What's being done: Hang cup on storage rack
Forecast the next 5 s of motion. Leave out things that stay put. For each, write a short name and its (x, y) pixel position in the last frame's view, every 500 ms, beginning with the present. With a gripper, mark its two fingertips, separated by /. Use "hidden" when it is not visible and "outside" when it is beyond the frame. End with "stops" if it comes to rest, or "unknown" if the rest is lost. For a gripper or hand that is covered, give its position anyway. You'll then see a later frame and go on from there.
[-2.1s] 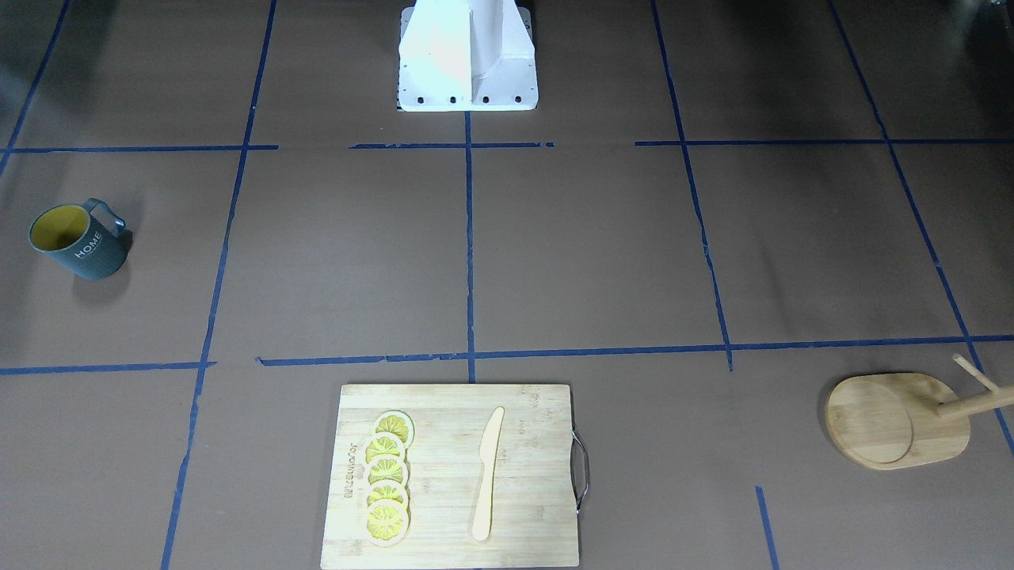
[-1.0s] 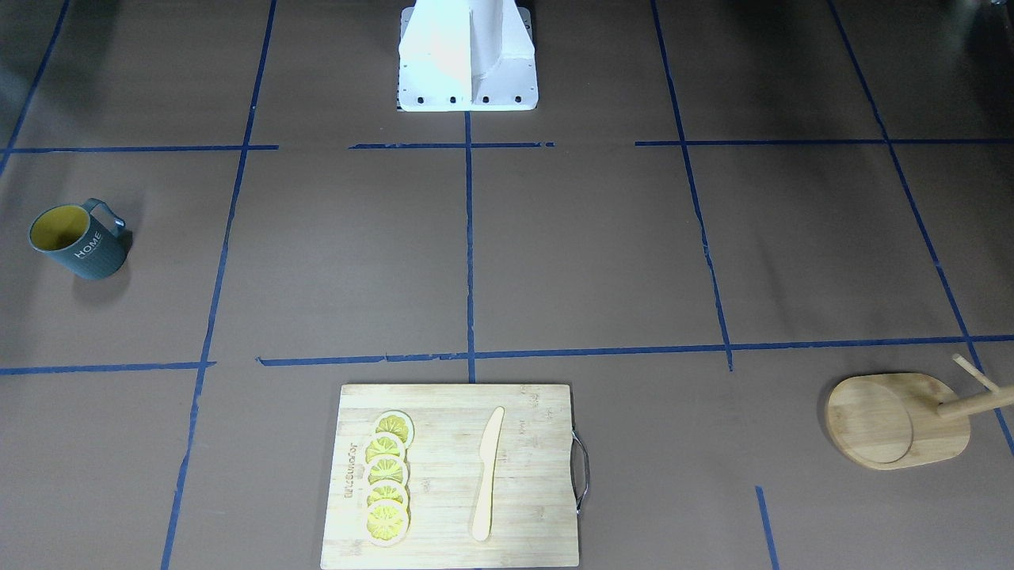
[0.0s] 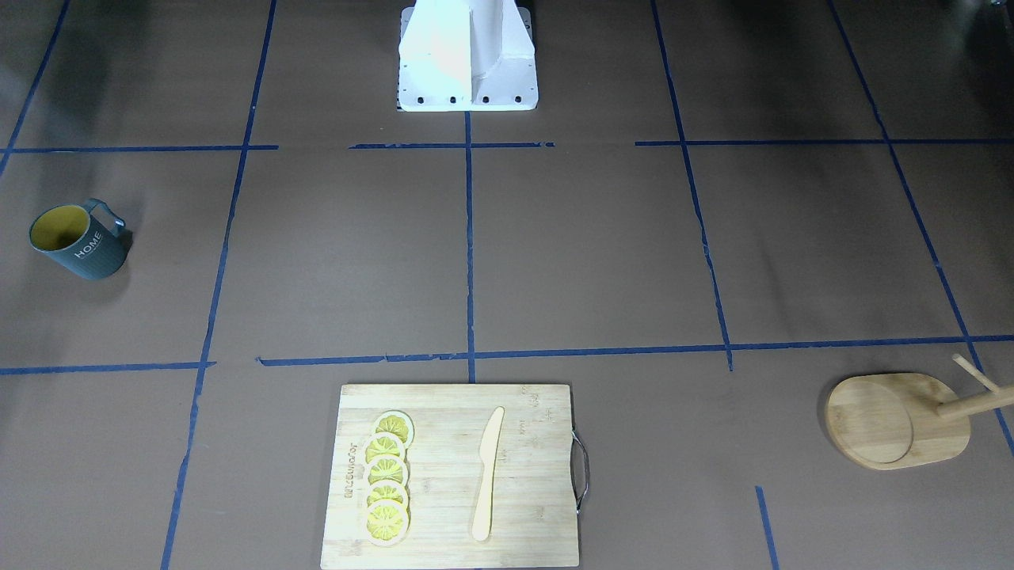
blue mug with yellow interior: (81, 241) (81, 241) (81, 241) (81, 241) (82, 240) (105, 221) (164, 214) (288, 228) (412, 242) (478, 254) (492, 264)
robot's right gripper: outside outside (31, 226)/outside (50, 224)/outside (36, 224)/(22, 224) (42, 195)/(40, 195) (133, 197)/(131, 196) (320, 188)/(317, 187) (417, 211)/(414, 211) (453, 237)/(451, 236) (465, 240)/(453, 237)

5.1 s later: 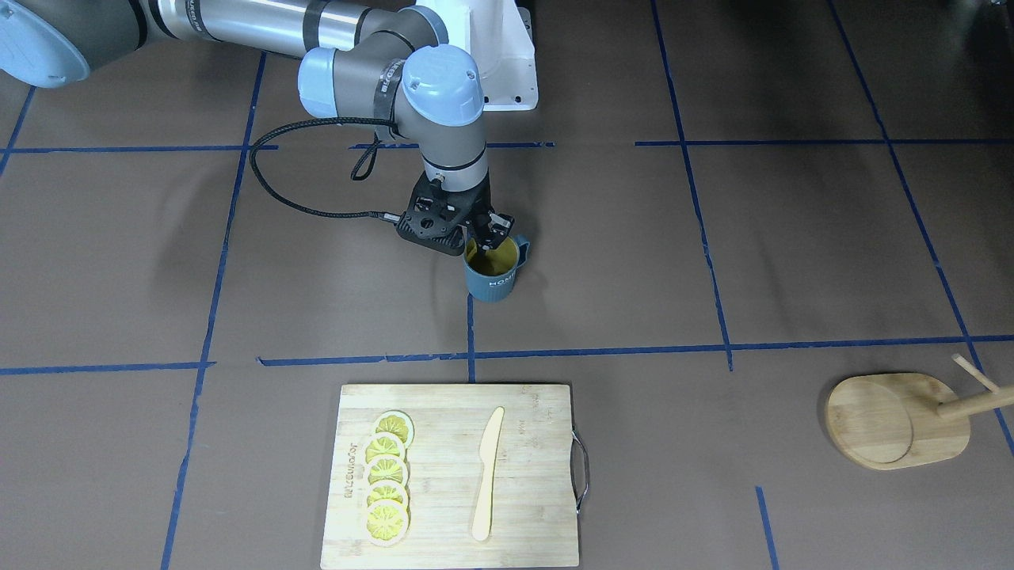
blue mug with yellow interior: (494, 266) (494, 266) (494, 266) (494, 266) (494, 266) (494, 266) (494, 266) (494, 266) (493, 265) (534, 281) (613, 312)
robot's left gripper: outside outside (975, 177)/(917, 144) (766, 214)/(720, 169) (654, 250)/(618, 202) (572, 260)/(541, 215) (534, 248)/(505, 205) (535, 264)/(505, 223) (525, 258)/(506, 234) (518, 251)/(509, 242) (574, 279)/(563, 270)
robot's right gripper: (468, 241)/(450, 235) (472, 240)/(419, 221) (367, 248)/(306, 232) (188, 281)/(115, 278) outside outside outside outside outside outside outside

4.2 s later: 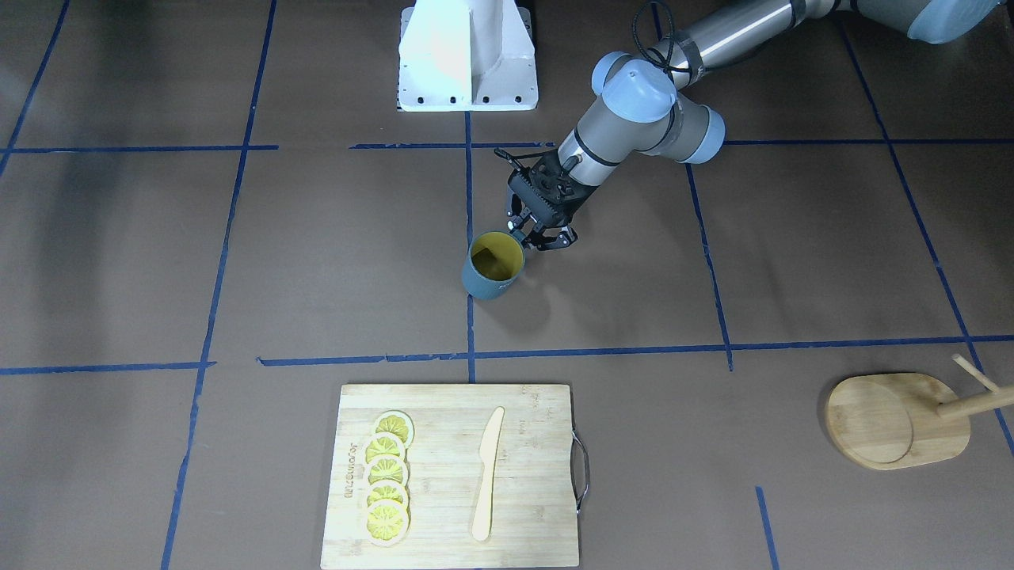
blue mug with yellow interior: (493, 264) (571, 296) (650, 327) (735, 358) (849, 389) (917, 420) (971, 453) hidden hidden hidden hidden
robot's left gripper: (517, 251)/(507, 240) (536, 261)/(526, 252) (613, 296)/(601, 289) (697, 311)/(688, 308) (780, 341)/(784, 339) (909, 370)/(928, 370) (962, 412)/(984, 413) (1006, 433)/outside outside outside outside

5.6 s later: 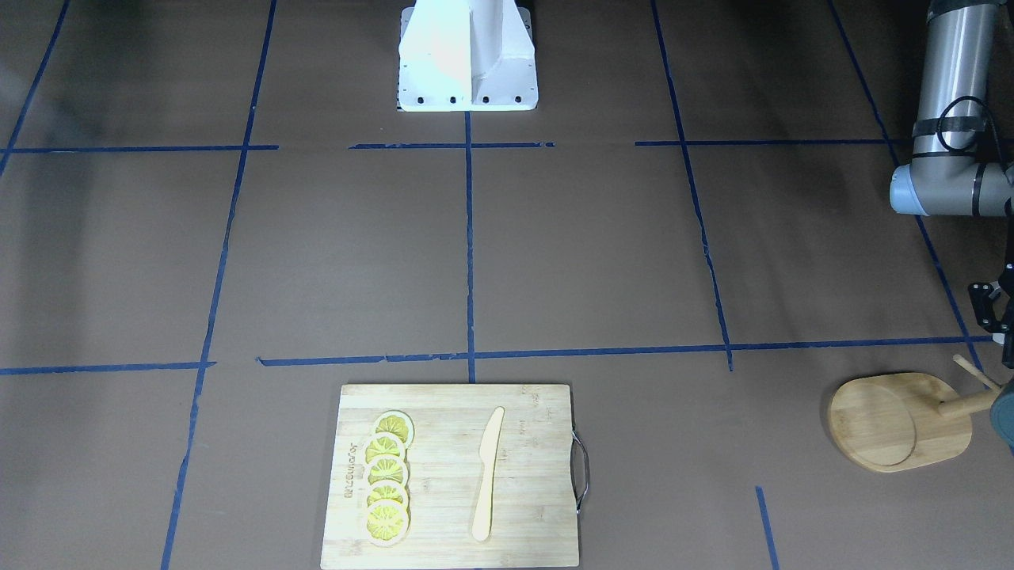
robot's left gripper: (1010, 371)/outside (985, 353)/outside (993, 297)/outside outside outside outside outside outside outside outside outside

